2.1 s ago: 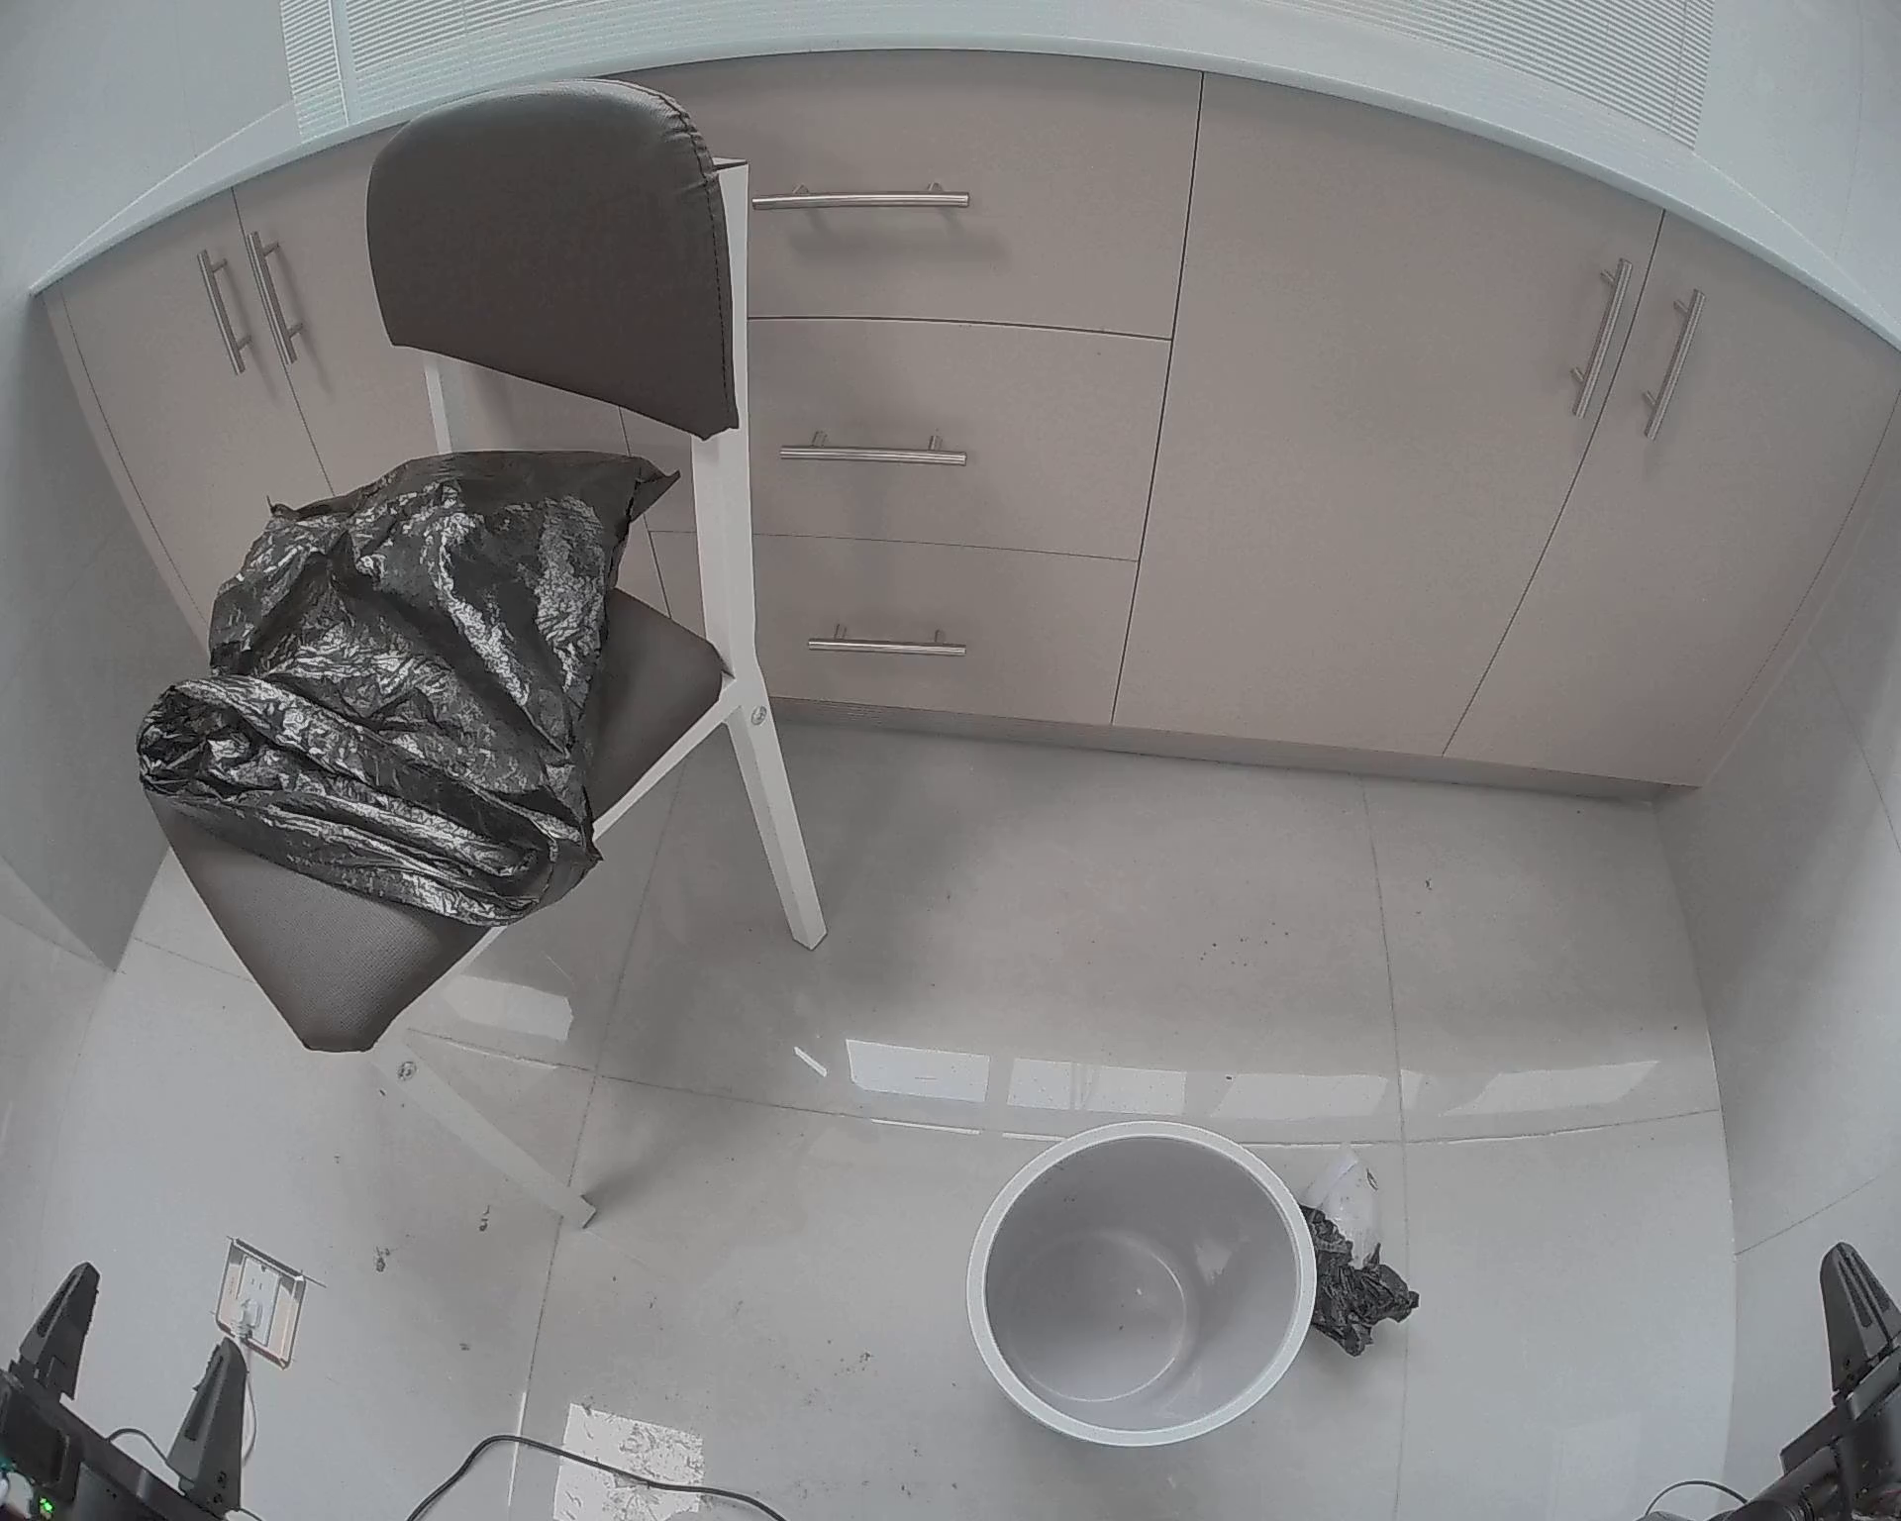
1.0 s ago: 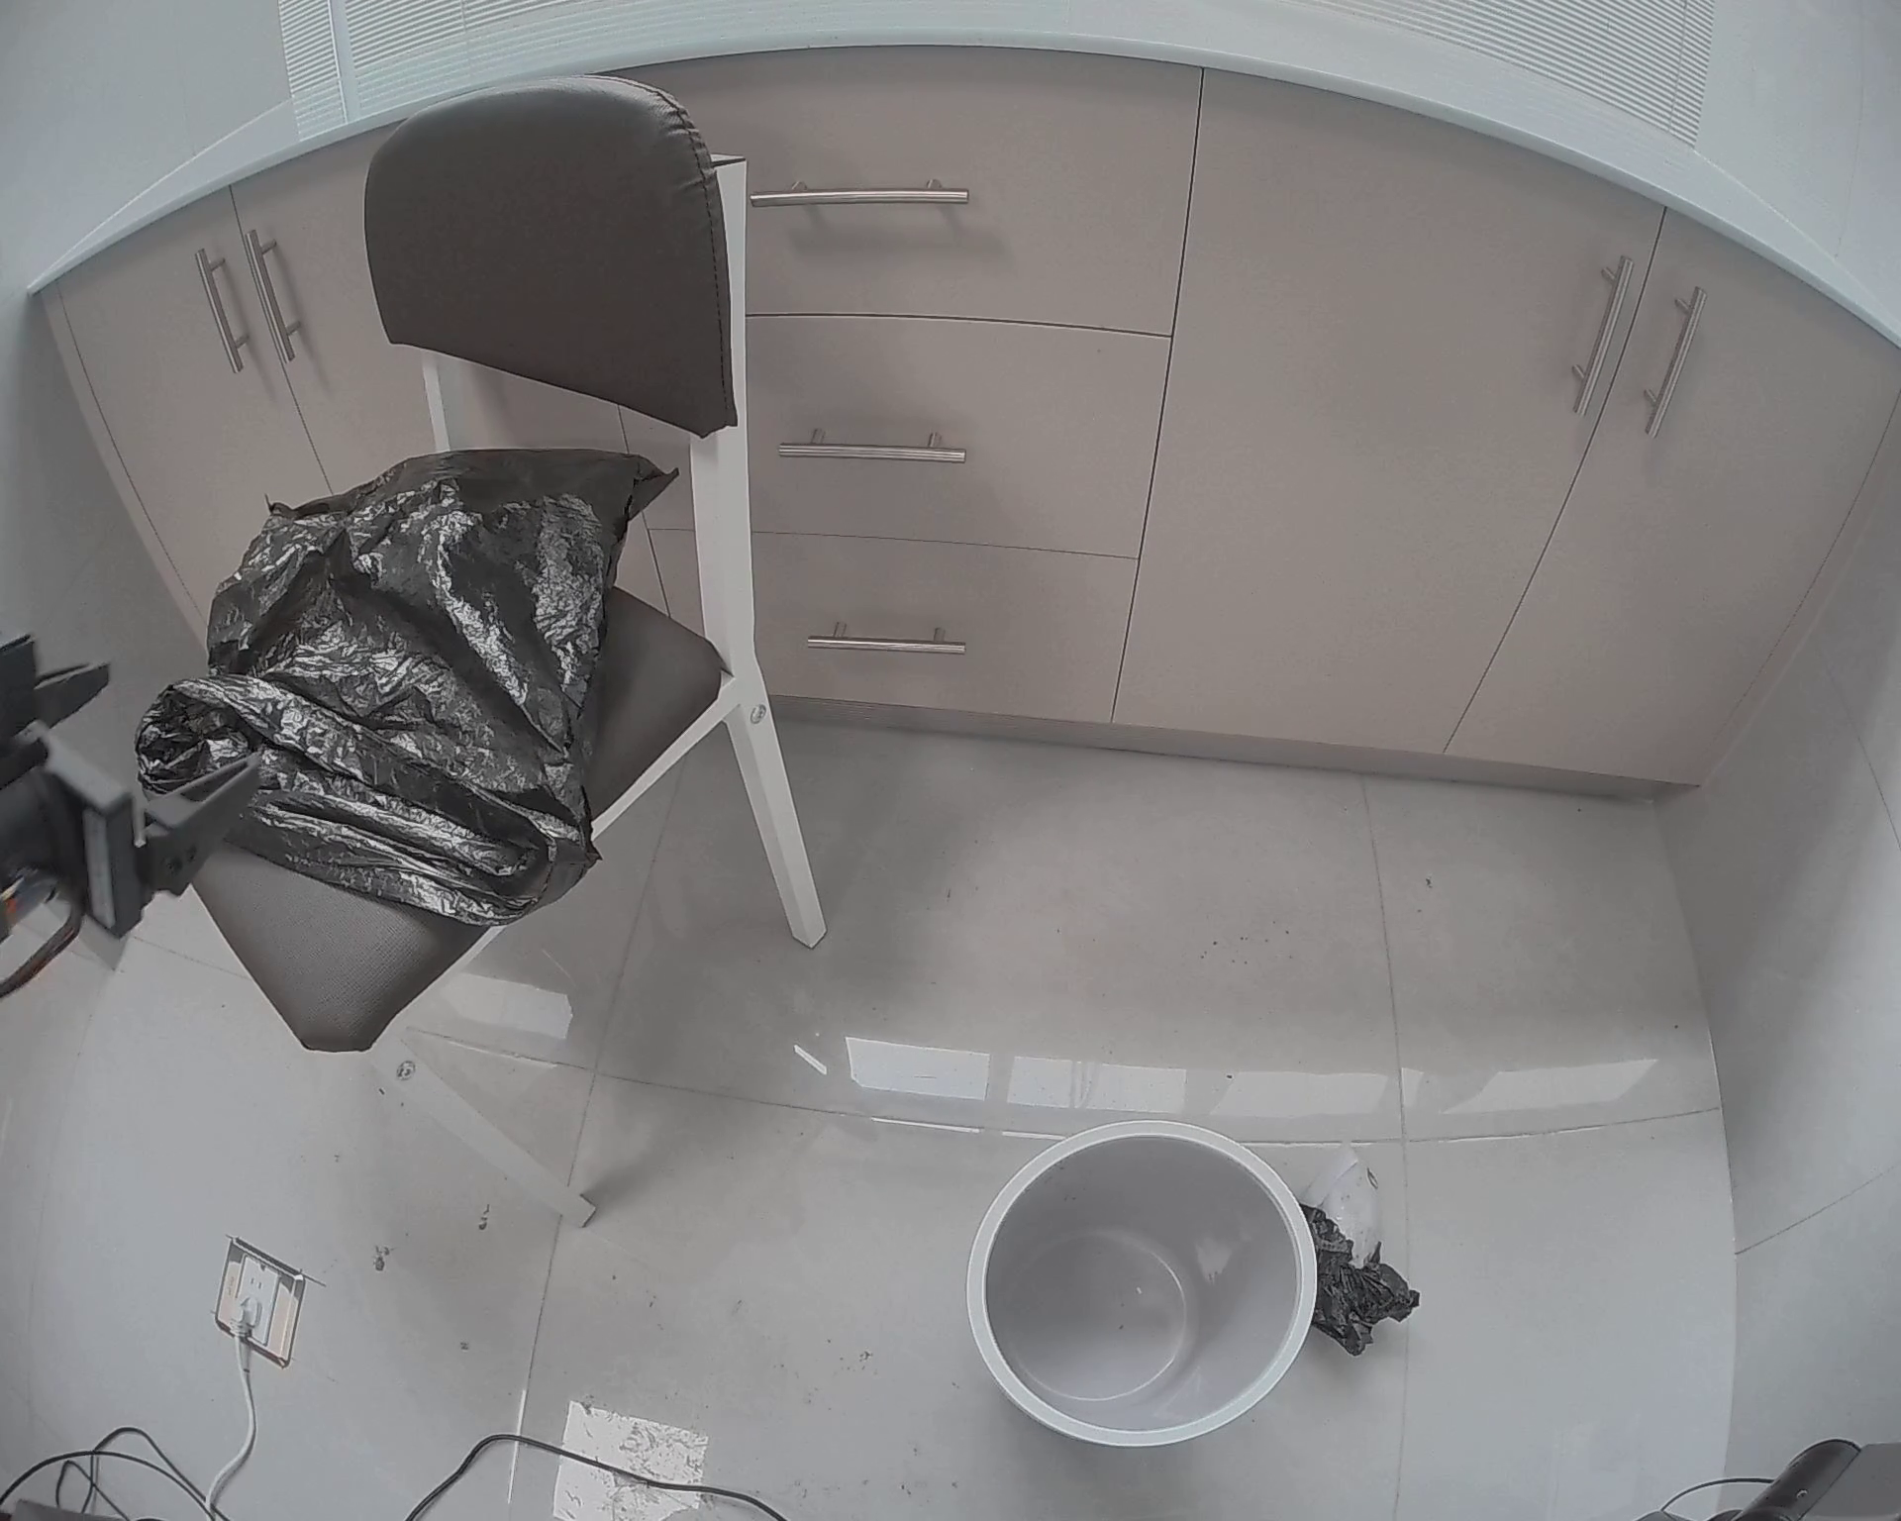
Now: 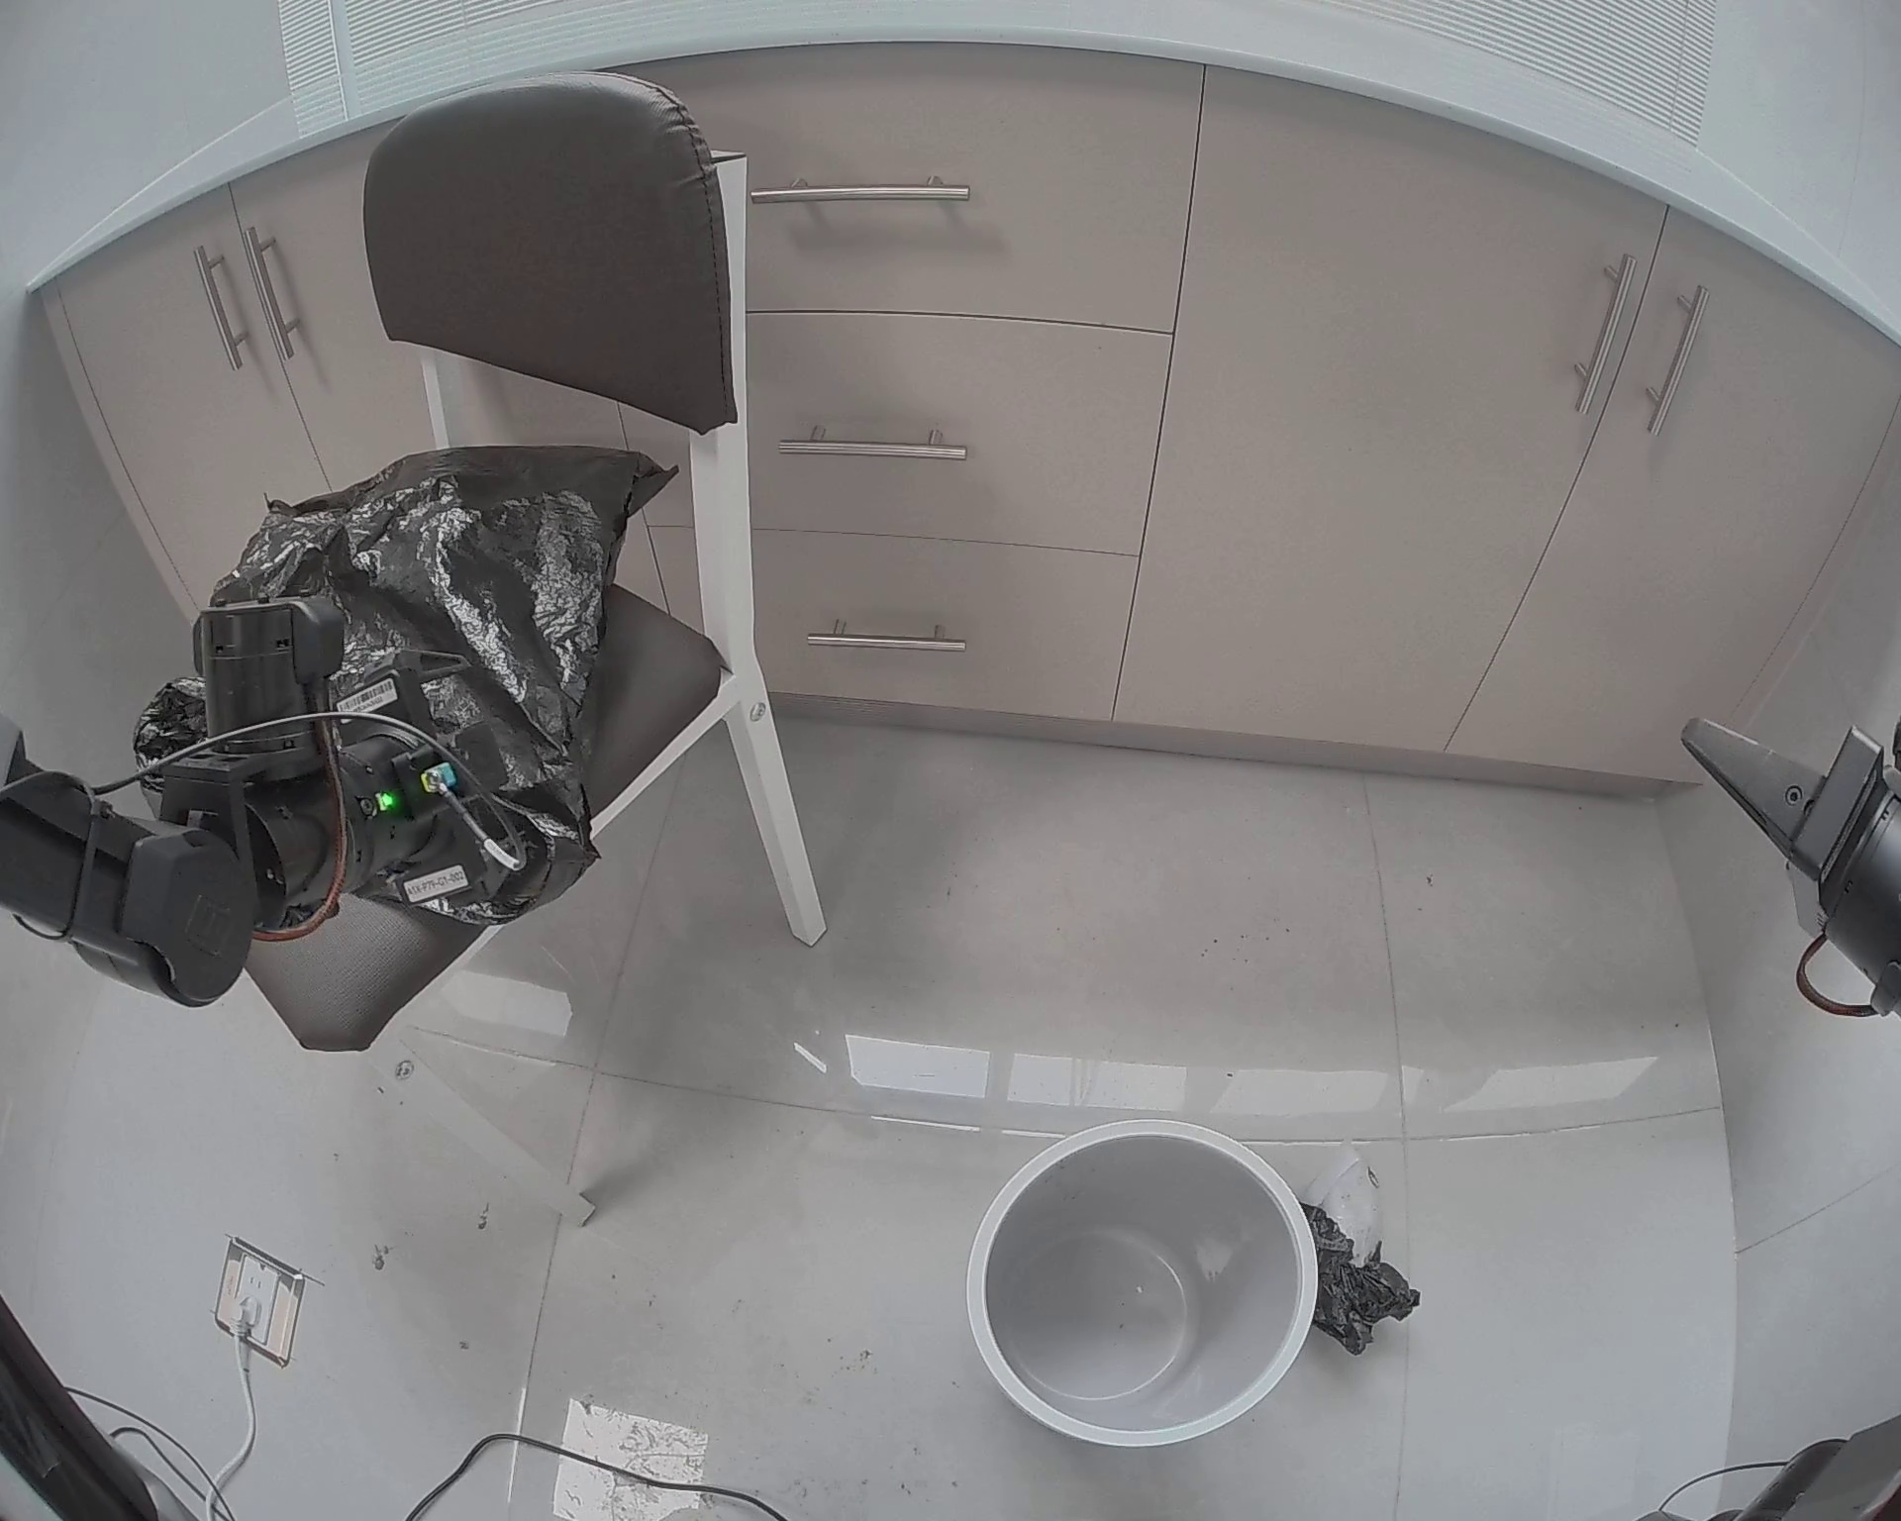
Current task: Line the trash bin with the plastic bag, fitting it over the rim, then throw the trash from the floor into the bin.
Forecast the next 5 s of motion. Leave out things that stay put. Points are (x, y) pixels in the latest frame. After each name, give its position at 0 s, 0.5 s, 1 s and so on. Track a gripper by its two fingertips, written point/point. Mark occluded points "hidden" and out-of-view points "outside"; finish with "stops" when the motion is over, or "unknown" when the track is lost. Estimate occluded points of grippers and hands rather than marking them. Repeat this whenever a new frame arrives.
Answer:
black plastic bag: (410, 683) (412, 681) (414, 679) (417, 675) (432, 657) (509, 692) (679, 802) (891, 876) (1053, 922) (1044, 888) (1035, 853)
robot's left gripper: (461, 672)/(519, 831) (516, 720)/(573, 875) (521, 728)/(585, 875) (560, 788)/(571, 810) (593, 729)/(599, 733) (625, 637)/(631, 633) (1156, 836)/(1166, 825) (1335, 814)/(1346, 804) (1189, 693)/(1198, 683) (1179, 658)/(1187, 646) (1186, 665)/(1194, 652)
robot's right gripper: (1695, 721)/(1697, 726) (1698, 713)/(1700, 718) (1699, 711)/(1701, 716) (1700, 709)/(1702, 714) (1697, 712)/(1699, 717) (1663, 745)/(1666, 749) (1459, 919)/(1464, 920) (1293, 1135)/(1298, 1132) (1277, 1262)/(1339, 1195) (1154, 1221)/(1279, 1127) (1085, 1111)/(1232, 1063)

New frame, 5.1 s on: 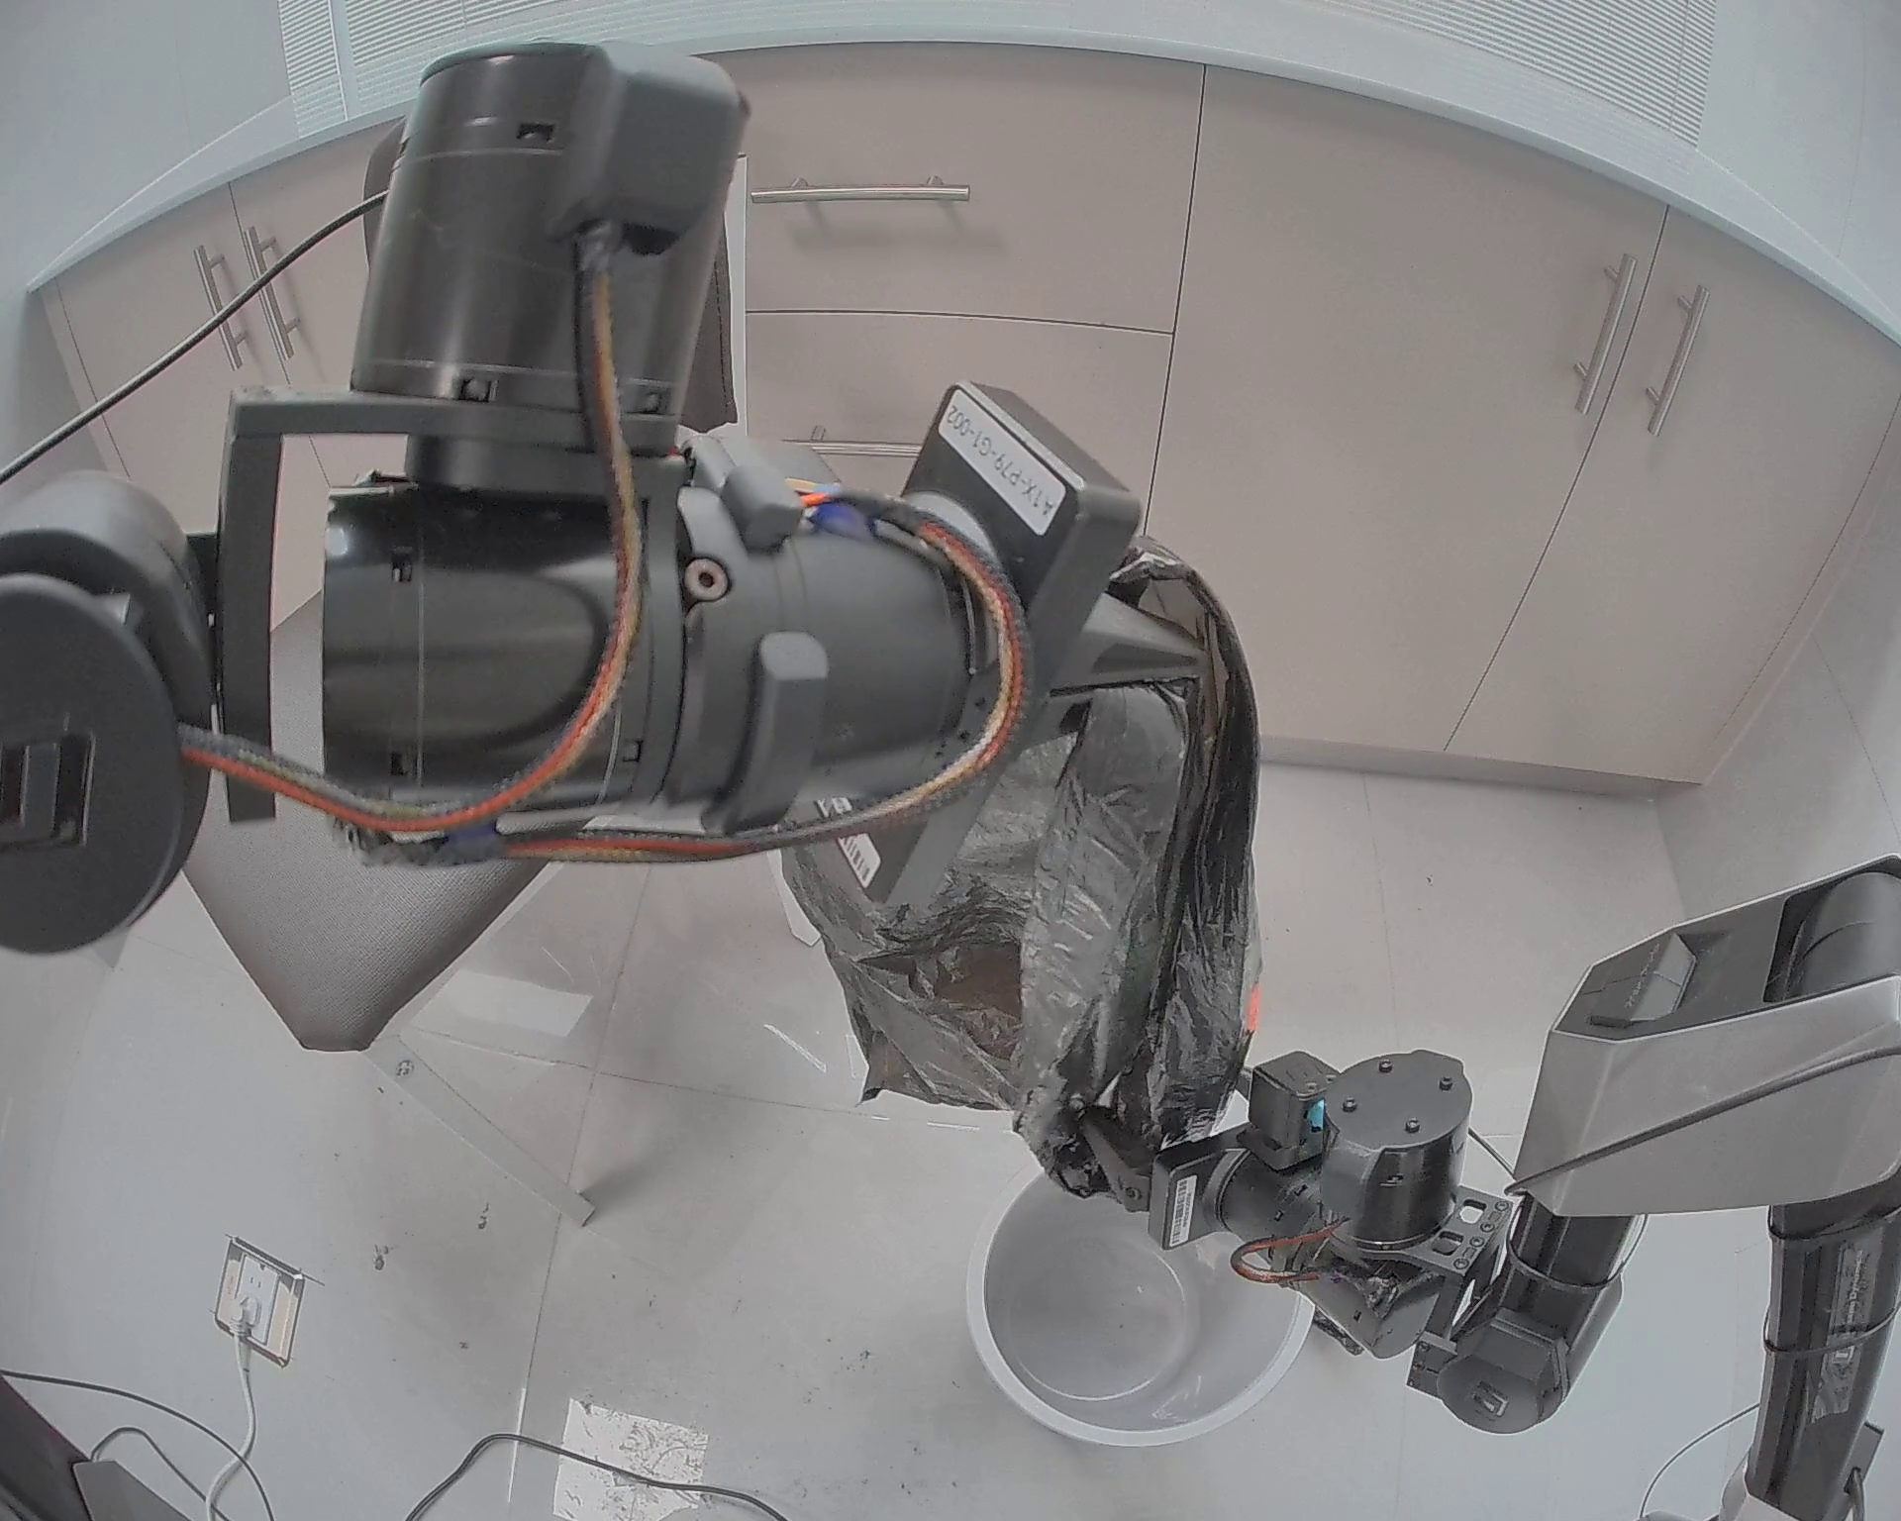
black plastic bag: (1034, 847) (1112, 902) (1218, 995) (1295, 1099) (1336, 1176) (1301, 1182) (1268, 1148) (1223, 1123) (1221, 1198) (1220, 1238) (1199, 1252)
robot's left gripper: (1186, 666)/(1194, 653) (1179, 709)/(1187, 697) (1258, 891)/(1269, 881) (1405, 1016)/(1419, 1007) (1364, 1125)/(1378, 1117) (1286, 1139)/(1298, 1133) (1263, 1061)/(1275, 1054) (1252, 1022)/(1264, 1014) (1245, 1186)/(1256, 1180) (1242, 1201)/(1251, 1197) (1149, 1192)/(1157, 1188)
robot's right gripper: (1096, 1108)/(1227, 1067) (1196, 1084)/(1203, 1082) (1328, 1207)/(1332, 1204) (1430, 1331)/(1430, 1328) (1449, 1368)/(1449, 1365) (1391, 1295)/(1392, 1292) (1372, 1237)/(1372, 1235) (1323, 1233)/(1322, 1230) (1303, 1290)/(1304, 1289) (1315, 1282)/(1317, 1281) (1332, 1303)/(1335, 1302)

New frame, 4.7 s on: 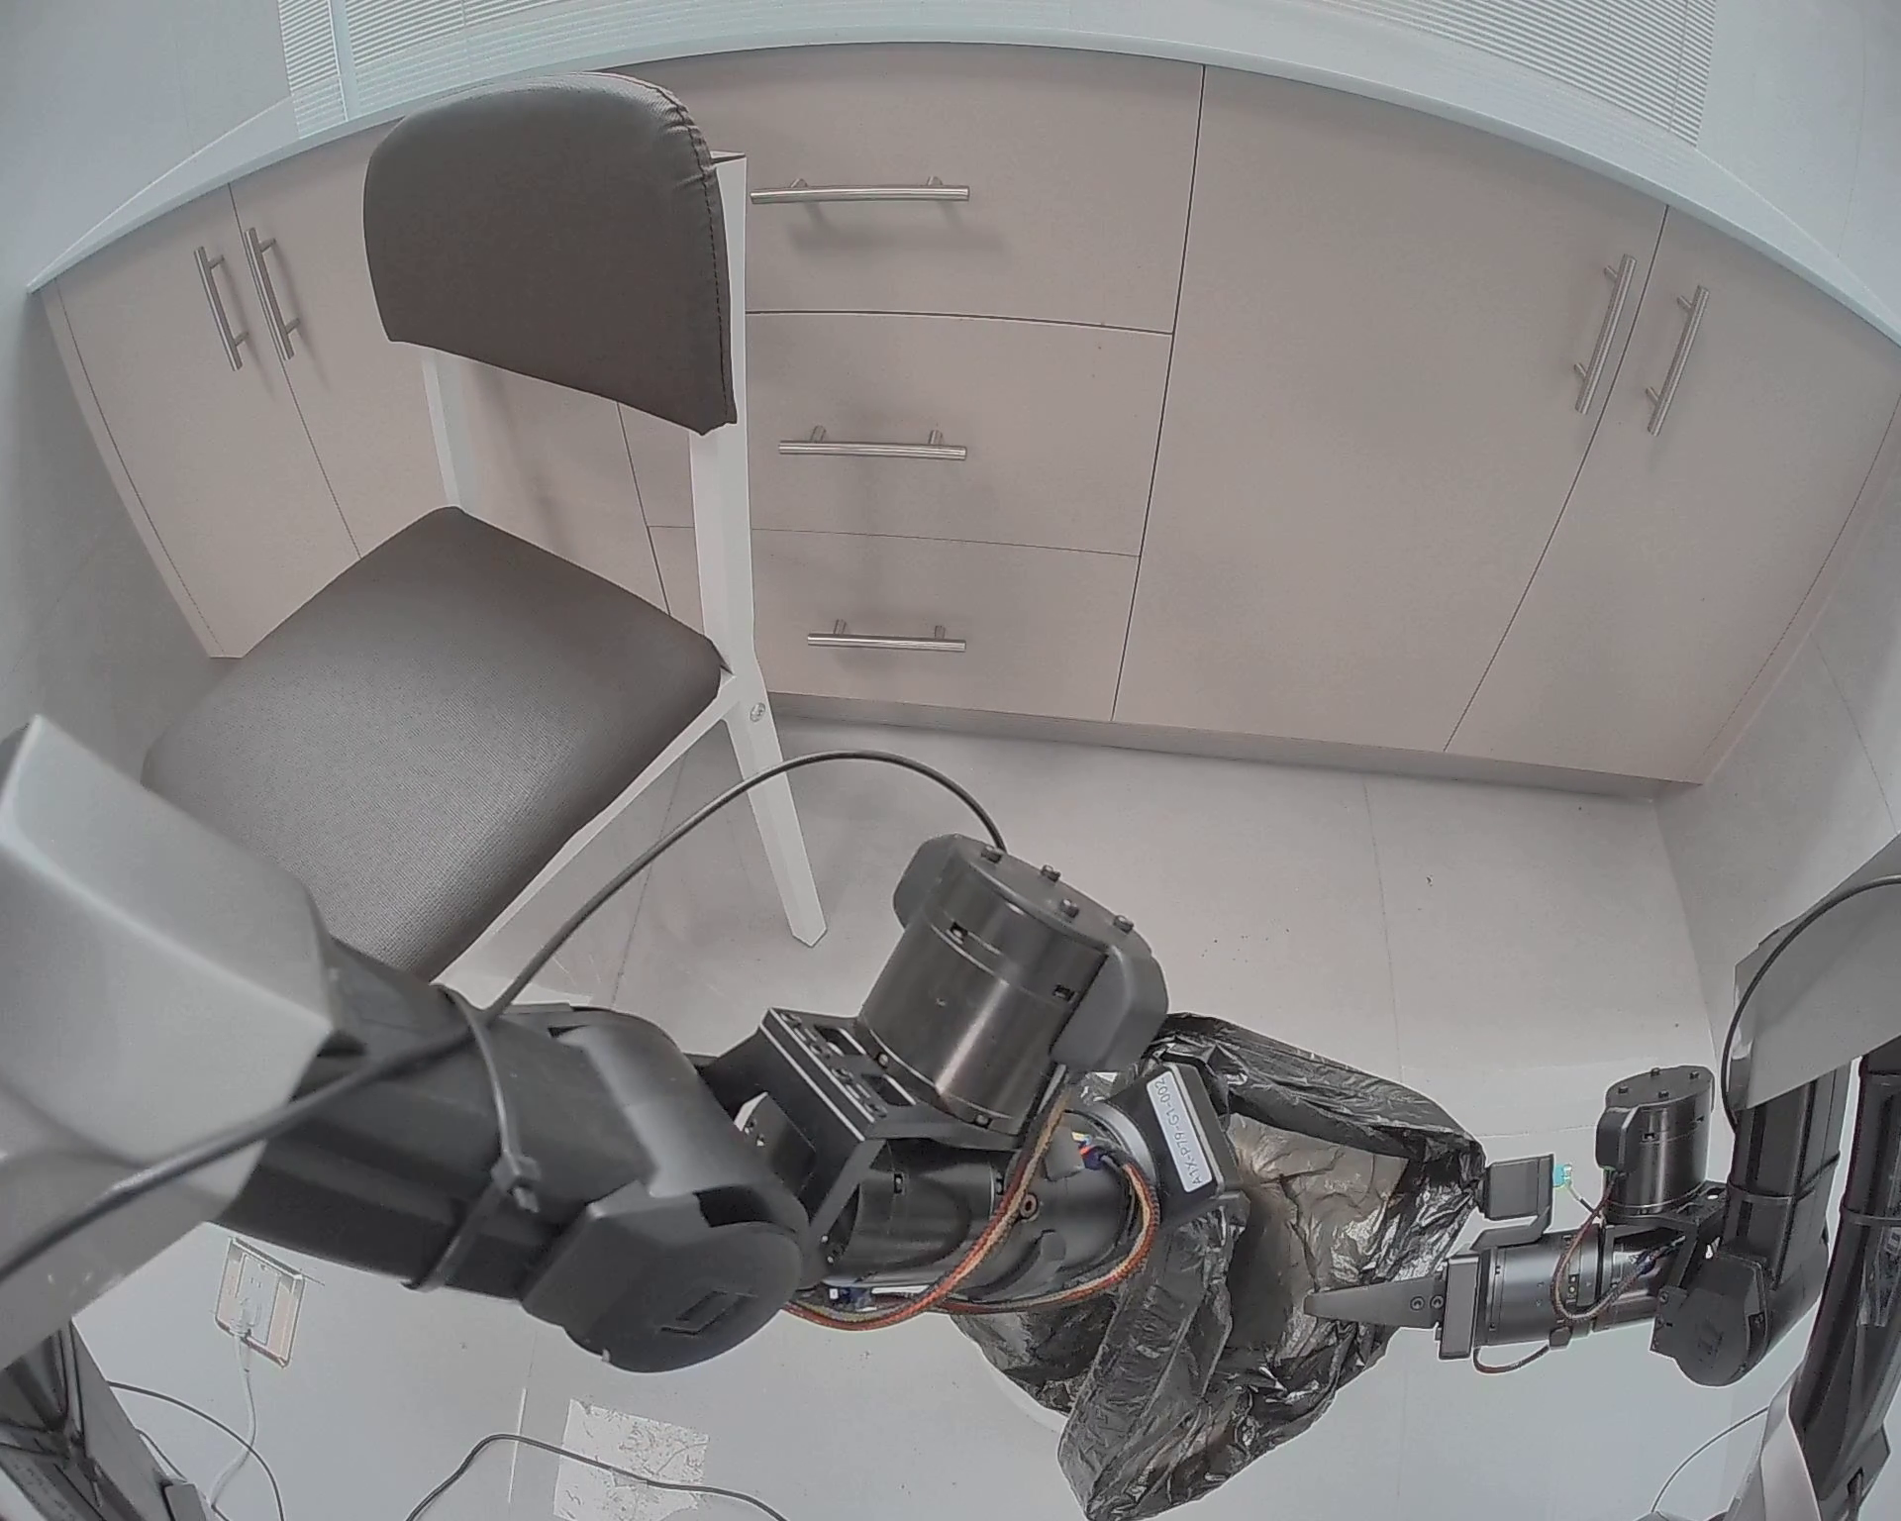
black plastic bag: (1212, 1248) (1190, 1255) (1173, 1264) (1153, 1282) (1133, 1294) (1141, 1276) stops
robot's left gripper: (1206, 1192)/(1214, 1188) (1109, 1200)/(1117, 1197) (1038, 1238)/(1045, 1236) (965, 1264)/(972, 1263) (946, 1291)/(954, 1290) (930, 1231)/(937, 1230) (925, 1232)/(932, 1231) (939, 1215)/(946, 1214) (933, 1227)/(940, 1226) stops
robot's right gripper: (1312, 1305)/(1314, 1304) (1338, 1300)/(1341, 1299) (1345, 1313)/(1349, 1311) (1315, 1344)/(1318, 1342) (1304, 1367)/(1308, 1365) (1343, 1289)/(1348, 1288) (1344, 1294)/(1356, 1290) (1309, 1309)/(1401, 1261) (1302, 1301)/(1405, 1252) (1325, 1326)/(1436, 1287) (1338, 1337)/(1452, 1293)

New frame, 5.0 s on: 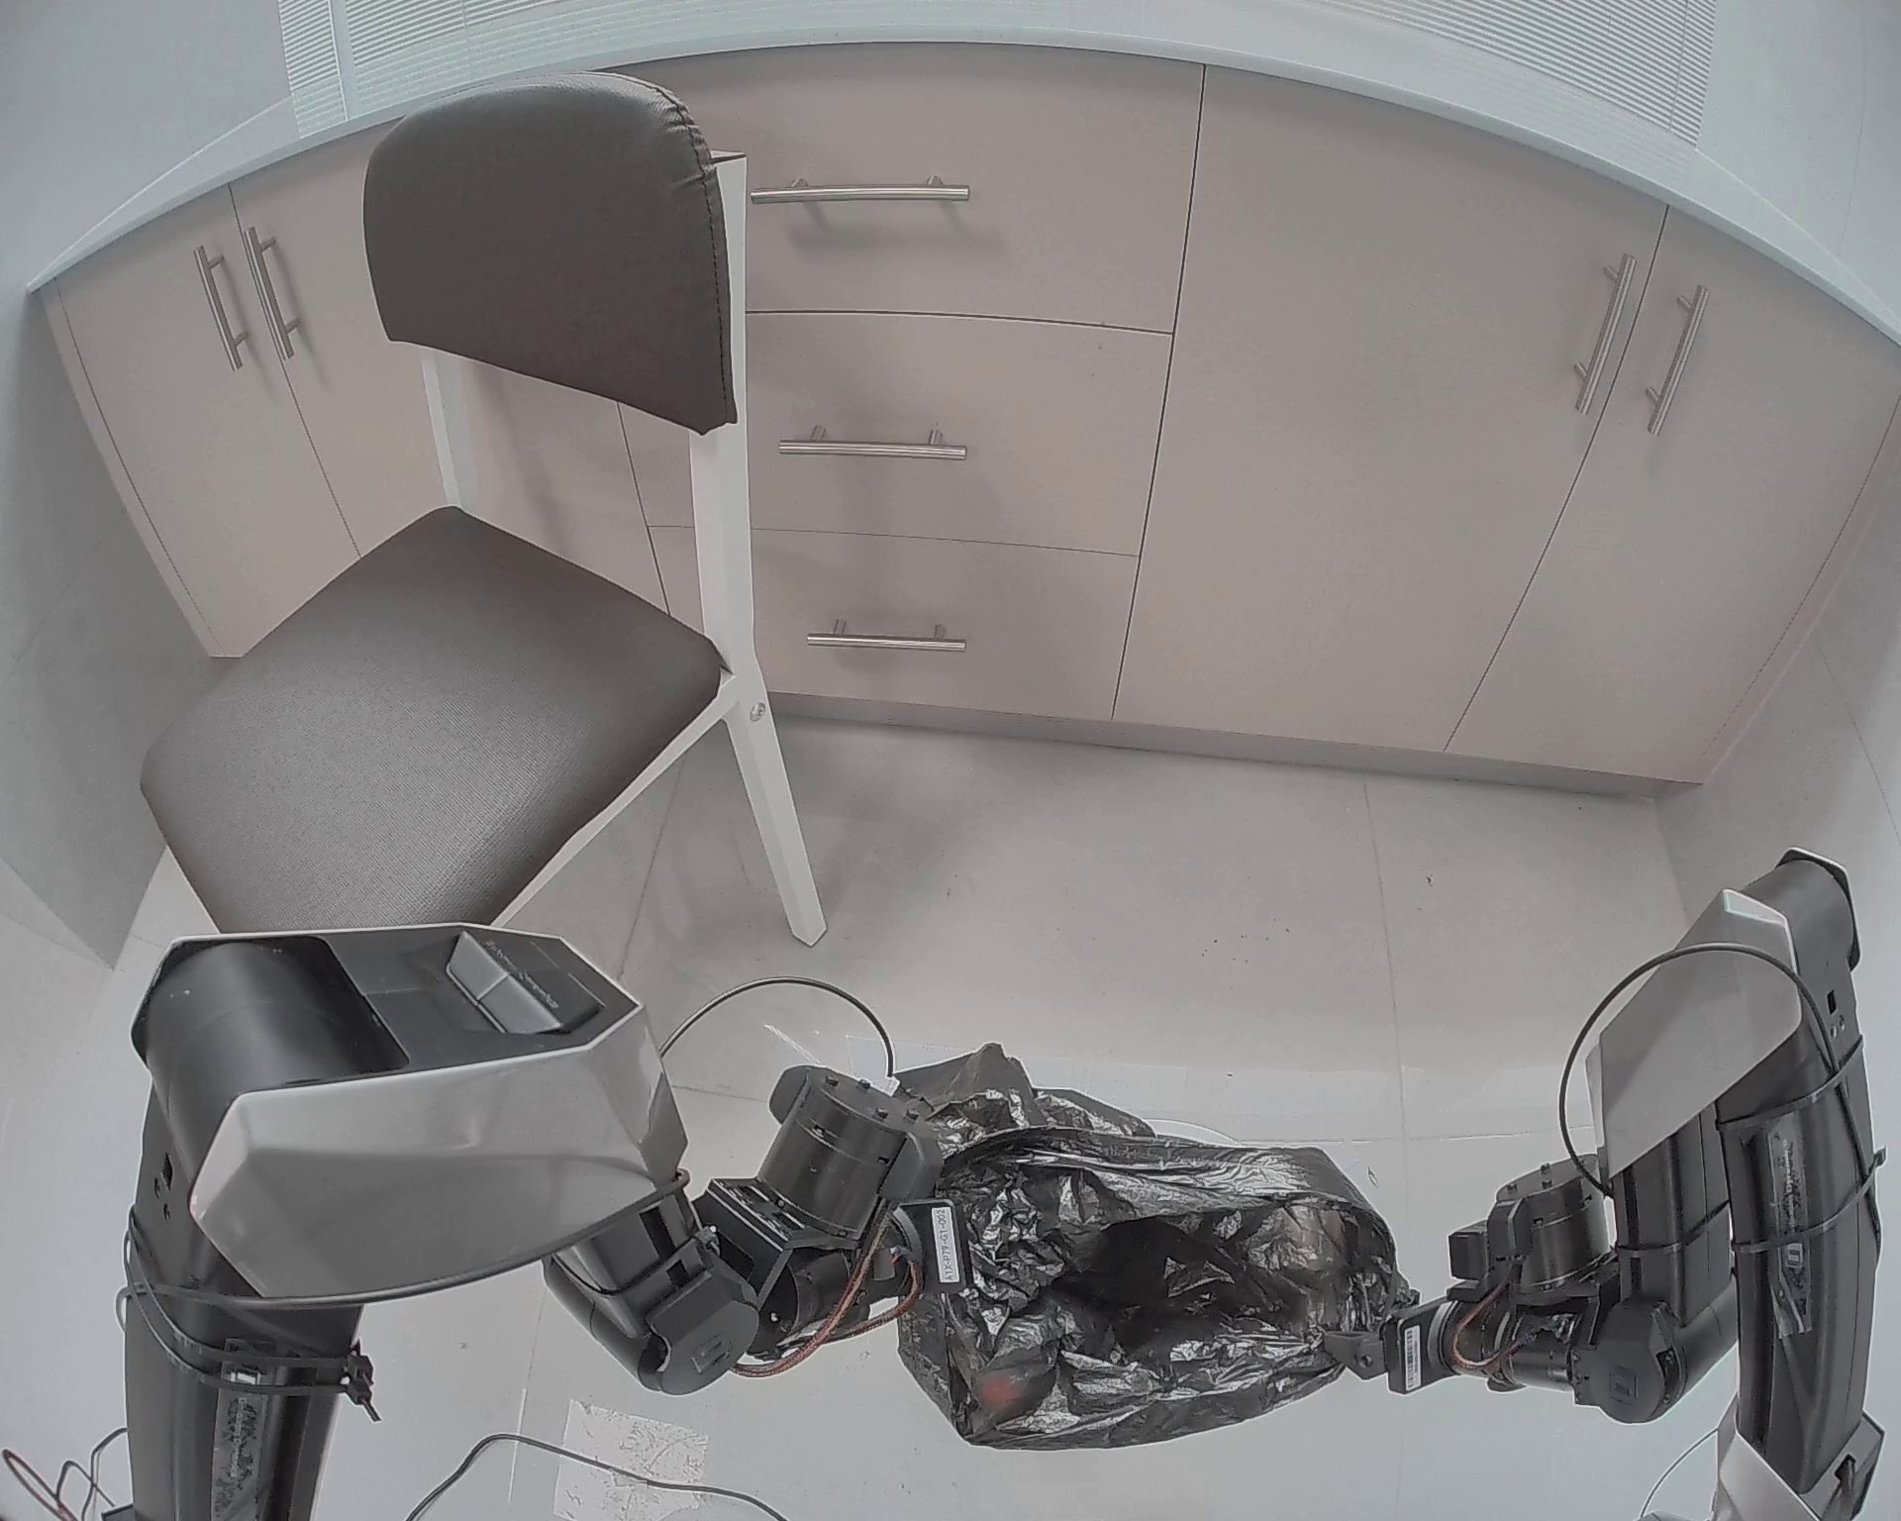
robot's left gripper: (926, 1228)/(933, 1227) (926, 1229)/(932, 1229) (922, 1236)/(929, 1237) (932, 1248)/(939, 1248) (937, 1264)/(943, 1264) (935, 1264)/(942, 1265) (940, 1256)/(946, 1257) (941, 1248)/(948, 1249) (940, 1243)/(946, 1244) (960, 1214)/(966, 1214) (985, 1196)/(991, 1196)
robot's right gripper: (1338, 1337)/(1452, 1293) (1329, 1412)/(1434, 1346) (1328, 1459)/(1421, 1379) (1301, 1358)/(1401, 1300) (1307, 1366)/(1410, 1322) (1359, 1392)/(1464, 1329) (1318, 1380)/(1404, 1321) (1299, 1150)/(1405, 1089) (1167, 1172)/(1275, 1098) (1177, 1167)/(1283, 1101) (1189, 1119)/(1294, 1064)

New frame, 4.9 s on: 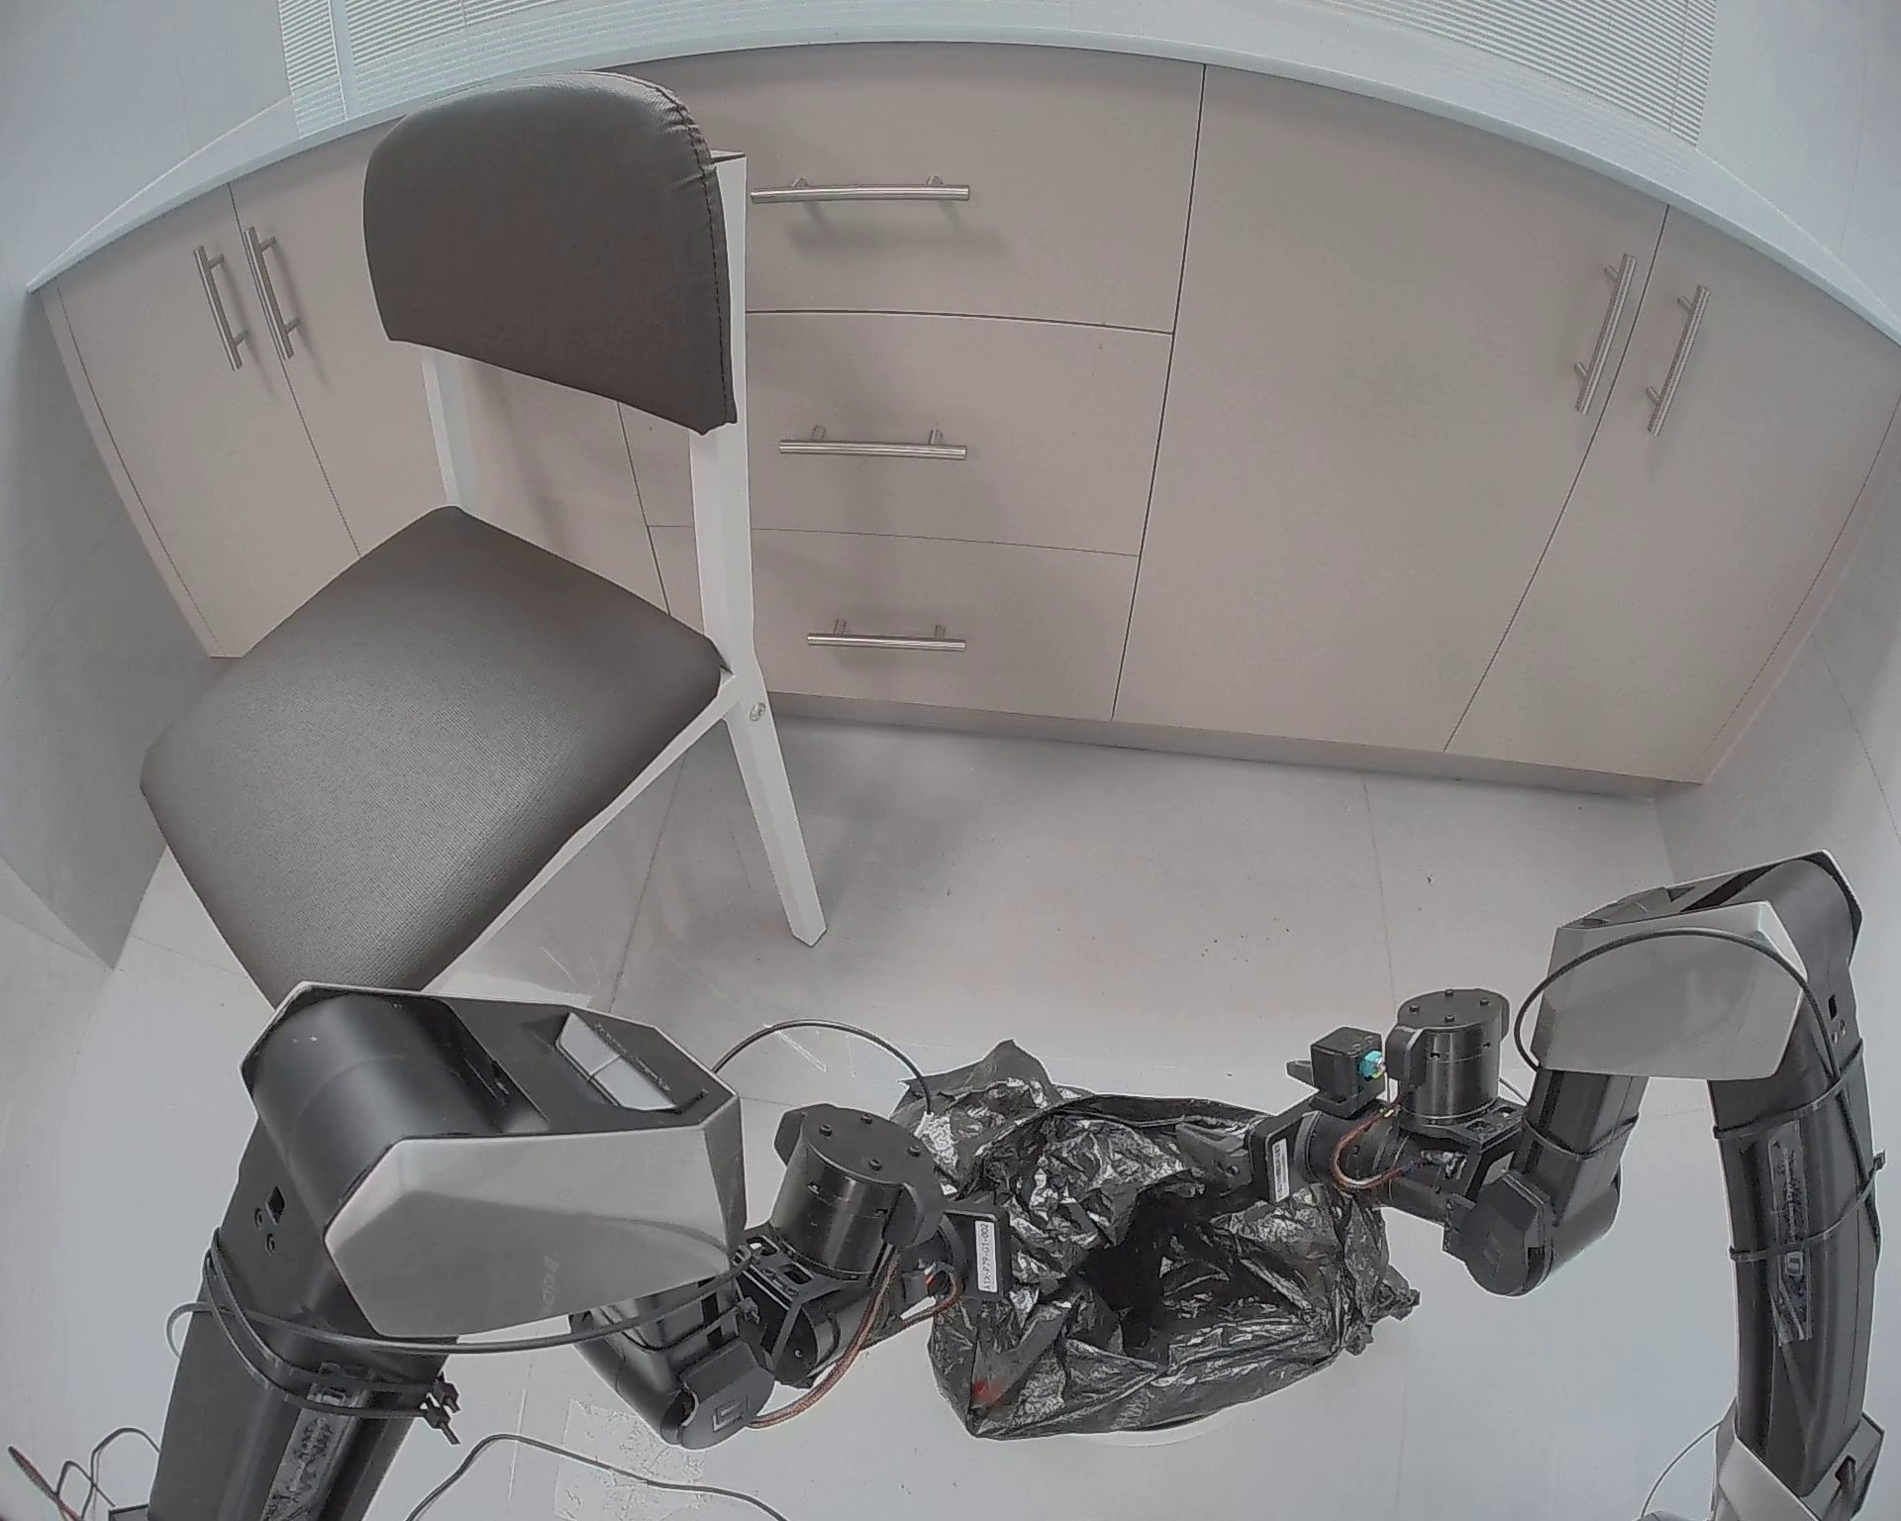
robot's left gripper: (984, 1196)/(991, 1197) (979, 1191)/(996, 1193) (911, 1169)/(1051, 1177) (862, 1138)/(1004, 1137) (862, 1154)/(1002, 1172) (828, 1097)/(965, 1113) (832, 1097)/(967, 1113) (836, 1119)/(970, 1139) (862, 1120)/(994, 1140) (852, 1146)/(984, 1170) (851, 1148)/(983, 1174)

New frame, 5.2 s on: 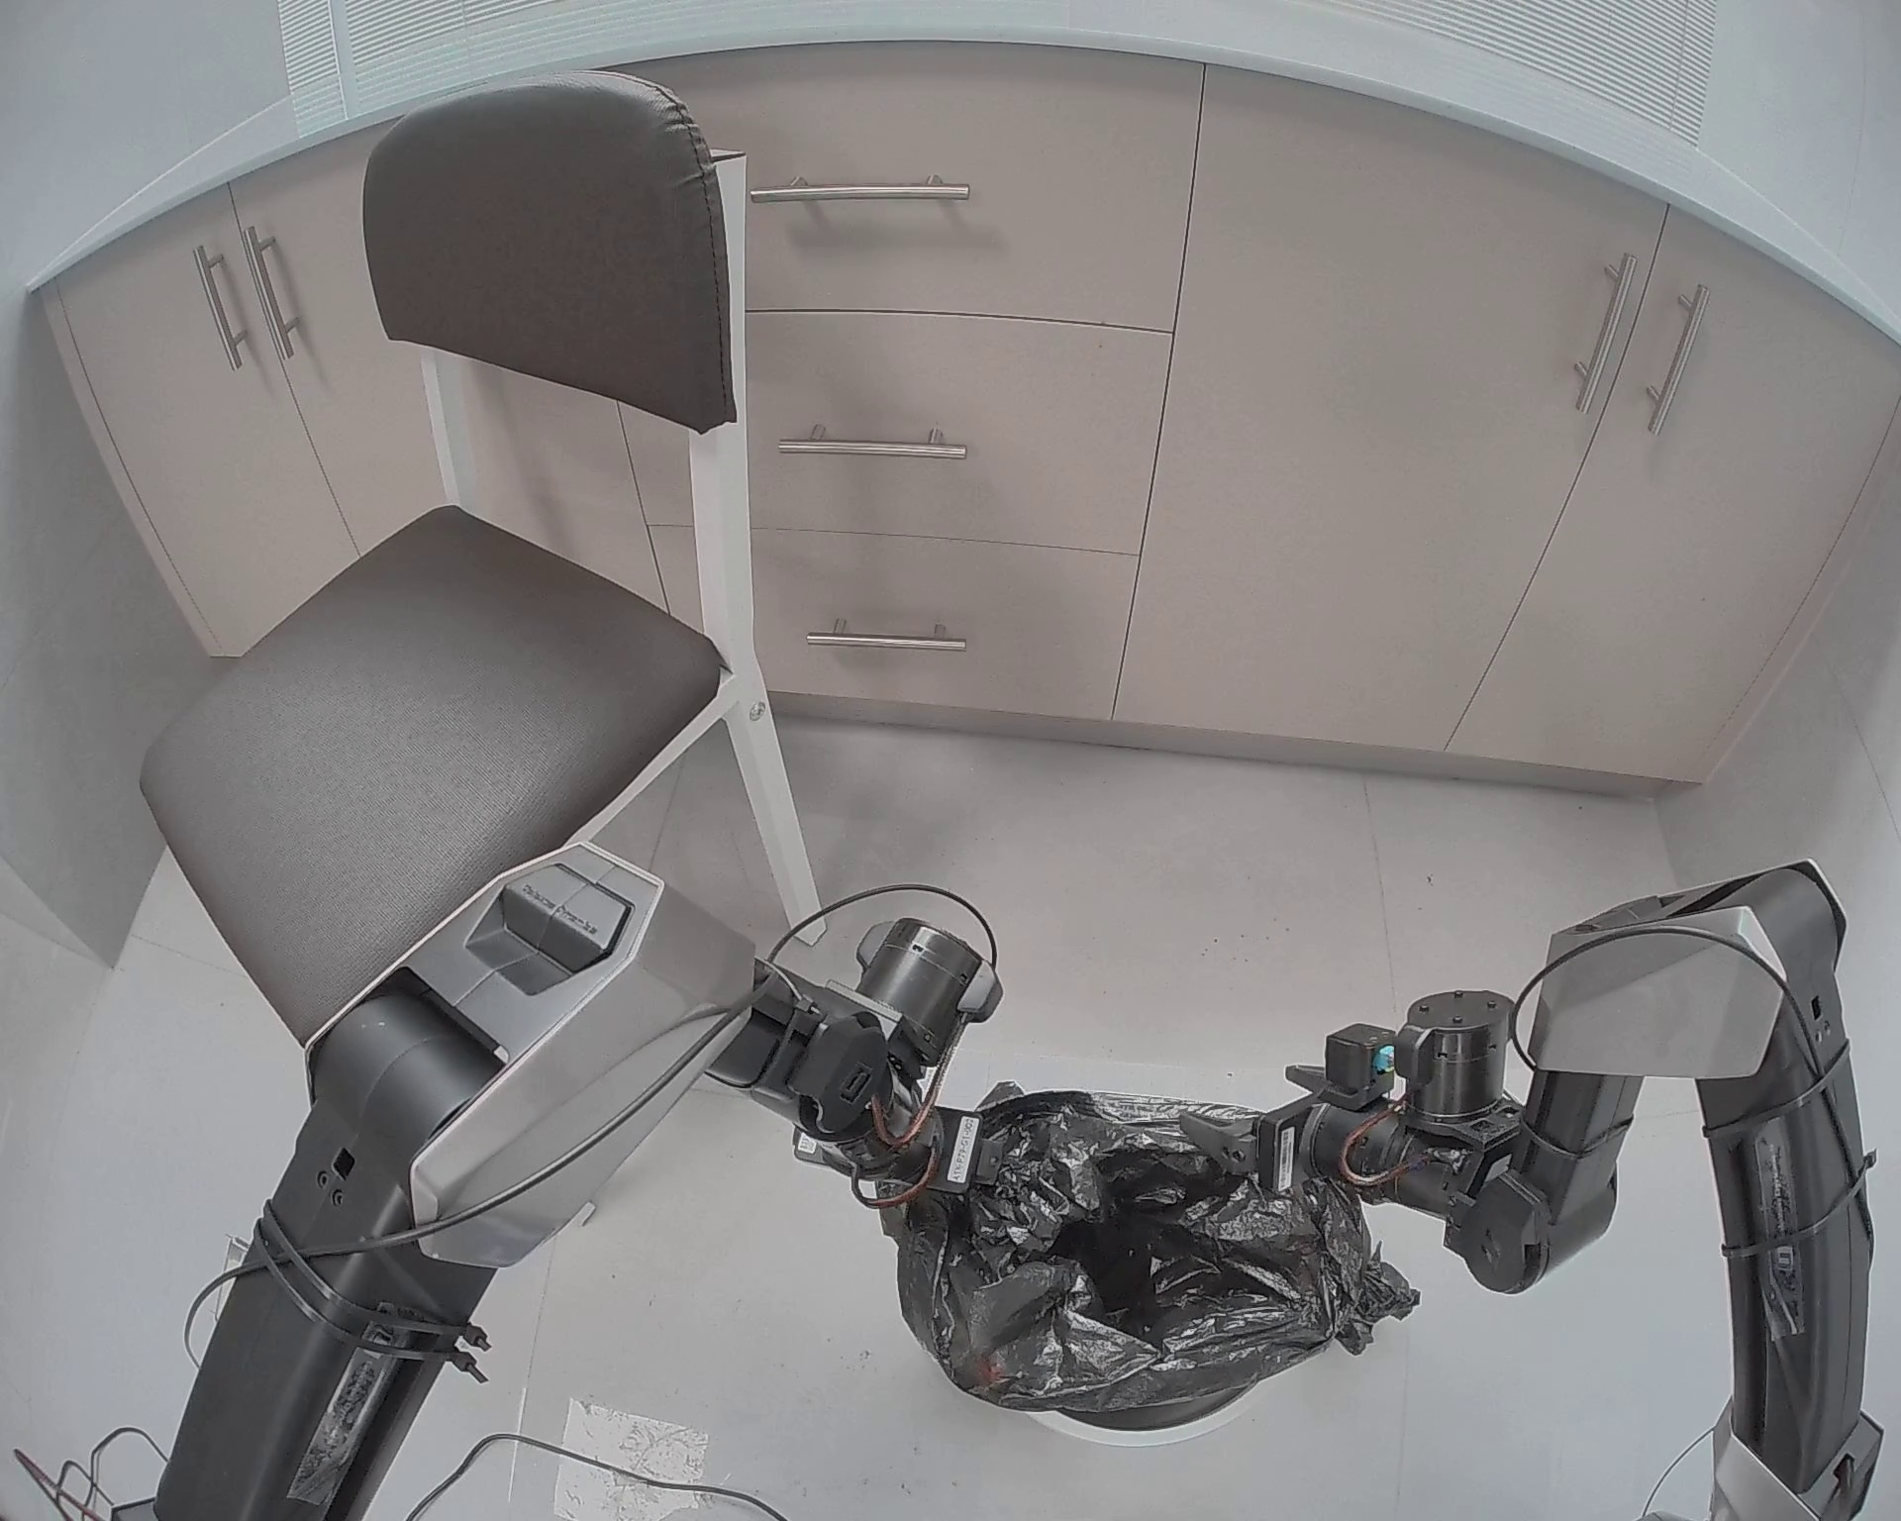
black plastic bag: (1129, 1248) (1127, 1248) (1124, 1248) (1118, 1247) (1093, 1246) (1076, 1225) (1077, 1171) (1088, 1114) stops
white trash bin: (1141, 1283) (1140, 1283) (1138, 1283) (1132, 1282) (1102, 1277) (1082, 1258) (1082, 1211) (1091, 1157) stops
robot's left gripper: (851, 1148)/(984, 1174) (851, 1150)/(983, 1176) (854, 1148)/(986, 1172) (868, 1126)/(1001, 1139) (899, 1102)/(1030, 1093) stops
robot's right gripper: (1188, 1112)/(1289, 1070) (1195, 1177)/(1290, 1114) (1191, 1220)/(1283, 1164) (1180, 1212)/(1273, 1159) (1179, 1221)/(1266, 1173) (1213, 1193)/(1226, 1185) (1208, 1115)/(1222, 1109) (1220, 1078)/(1235, 1073) (1180, 1099)/(1287, 1061) (1208, 1139)/(1316, 1083) (1143, 1257)/(1235, 1163)

